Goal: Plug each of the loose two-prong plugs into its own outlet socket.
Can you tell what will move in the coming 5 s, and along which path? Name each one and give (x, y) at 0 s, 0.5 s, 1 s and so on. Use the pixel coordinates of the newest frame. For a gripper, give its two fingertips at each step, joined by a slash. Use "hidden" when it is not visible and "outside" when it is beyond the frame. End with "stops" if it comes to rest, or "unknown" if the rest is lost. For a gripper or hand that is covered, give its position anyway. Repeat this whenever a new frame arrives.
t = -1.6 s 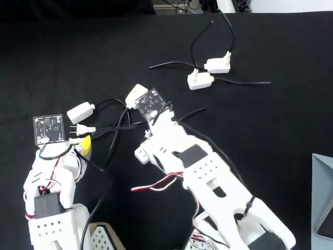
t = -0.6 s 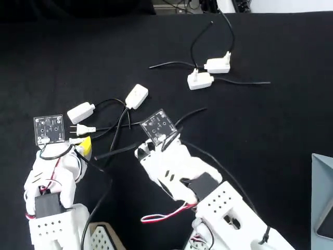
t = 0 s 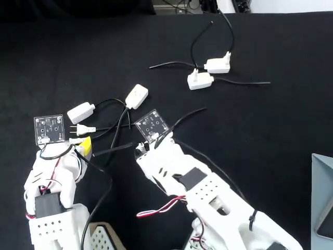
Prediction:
white two-prong plug with black cord: (142, 148) (140, 149) (142, 143) (168, 116) (185, 93) hidden hidden hidden hidden hidden hidden
left gripper: (89, 136)/(59, 137) (89, 136)/(59, 137) (89, 136)/(59, 137) (89, 136)/(59, 137) (88, 136)/(57, 137) (84, 135)/(54, 136) (81, 134)/(51, 136) (82, 133)/(54, 133) (91, 134)/(67, 126) (100, 134)/(81, 120) (105, 133)/(91, 118)
right gripper: (138, 152)/(146, 145) (137, 152)/(145, 146) (140, 147)/(149, 140) (166, 119)/(175, 113) (182, 96)/(191, 92) (181, 97)/(191, 93) (181, 98)/(191, 94) (181, 98)/(192, 94) stops

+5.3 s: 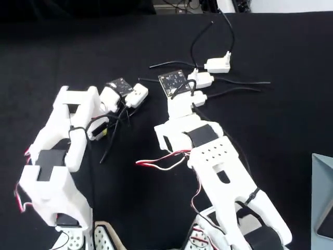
white outlet socket with black cord: hidden hidden (134, 116) (124, 101) (80, 112) stops
white two-prong plug with black cord: hidden hidden (125, 162) (131, 162) (131, 162) (130, 163) (130, 163) (130, 163) (132, 158) (135, 135) (137, 121)
left gripper: (106, 133)/(95, 120) (124, 120)/(110, 113) (143, 107)/(124, 107) (142, 96)/(119, 97) (82, 102)/(61, 116) (71, 112)/(58, 125) (65, 120)/(57, 132) (67, 124)/(59, 134) (68, 124)/(59, 134) (69, 120)/(56, 129) (76, 115)/(56, 122)
right gripper: (179, 100)/(194, 95) (203, 101)/(218, 98) (227, 102)/(242, 101) (213, 108)/(228, 106) (162, 130)/(176, 123) (138, 150)/(152, 144) (123, 163)/(137, 158) (125, 165)/(137, 160) (129, 159)/(137, 156) (133, 137)/(141, 132) (131, 129)/(139, 121)

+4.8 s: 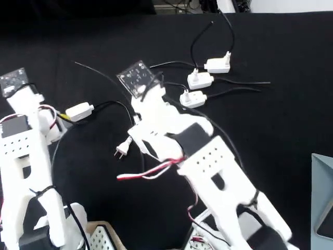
white outlet socket with black cord: (79, 112) (79, 112) (79, 112) (79, 112) (79, 112) (79, 112) (79, 112) (79, 112) (90, 126) (100, 141) (101, 144)
white two-prong plug with black cord: (137, 121) hidden hidden hidden (146, 130) (146, 131) stops
left gripper: (70, 117)/(54, 127) (85, 111)/(58, 116) (113, 110)/(84, 109) (108, 111)/(79, 111) (94, 112)/(64, 114) (82, 111)/(53, 115) (81, 102)/(59, 101) (74, 101)/(58, 100) (86, 116)/(71, 114) (97, 132)/(83, 128) (104, 135)/(88, 131)
right gripper: (136, 124)/(143, 118) (123, 135)/(132, 127) (120, 144)/(129, 135) (127, 140)/(136, 132) (137, 133)/(146, 126) (139, 132)/(148, 125) (139, 133)/(149, 126) stops

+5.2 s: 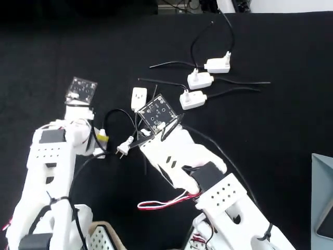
white outlet socket with black cord: (101, 144) hidden (87, 113) hidden hidden (91, 135) (96, 140) (102, 146) (100, 144) (98, 142) (96, 140)
left gripper: (109, 139)/(92, 135) (100, 138)/(85, 133) (95, 128)/(80, 120) (101, 135)/(81, 123) (93, 129)/(68, 122) (82, 116)/(59, 116) (94, 128)/(78, 125) (109, 139)/(94, 135) (105, 143)/(90, 136) (102, 146)/(86, 137) (93, 133)/(76, 130)

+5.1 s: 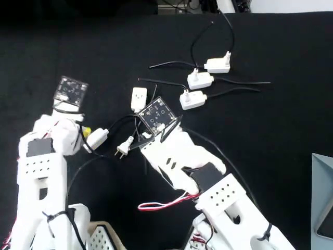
white outlet socket with black cord: (96, 140) (99, 144) (108, 149) (105, 148) (104, 148) (104, 148) (105, 149) (111, 146) (115, 142) (113, 142) (112, 142)
left gripper: (91, 130)/(73, 129) (96, 137)/(82, 133) (113, 154)/(99, 144) (108, 150)/(94, 143) (102, 148)/(89, 142) (99, 149)/(87, 144) (99, 150)/(87, 145) (107, 149)/(95, 144) (113, 145)/(100, 139) (106, 141)/(91, 137) (87, 143)/(70, 142)
right gripper: (142, 138)/(151, 131) (142, 138)/(151, 131) (142, 139)/(151, 131) (142, 139)/(151, 131) (142, 139)/(151, 131) (141, 139)/(151, 132) (141, 140)/(150, 133) (141, 140)/(150, 133) (141, 140)/(150, 133) (141, 140)/(150, 133) (131, 142)/(140, 134)

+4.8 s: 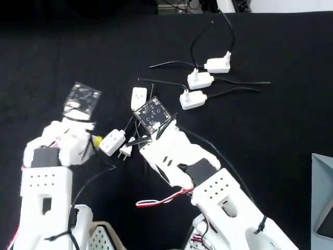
left gripper: (102, 139)/(86, 136) (64, 149)/(46, 150) (42, 157)/(23, 161) (45, 162)/(25, 166) (47, 164)/(27, 167) stops
right gripper: (141, 140)/(150, 133) (116, 145)/(124, 137) (102, 144)/(109, 137) (105, 141)/(112, 134) (108, 143)/(115, 136) (108, 145)/(115, 138) (108, 145)/(115, 138) (106, 146)/(112, 138) (103, 146)/(110, 138) (101, 145)/(108, 137) (100, 145)/(107, 137)

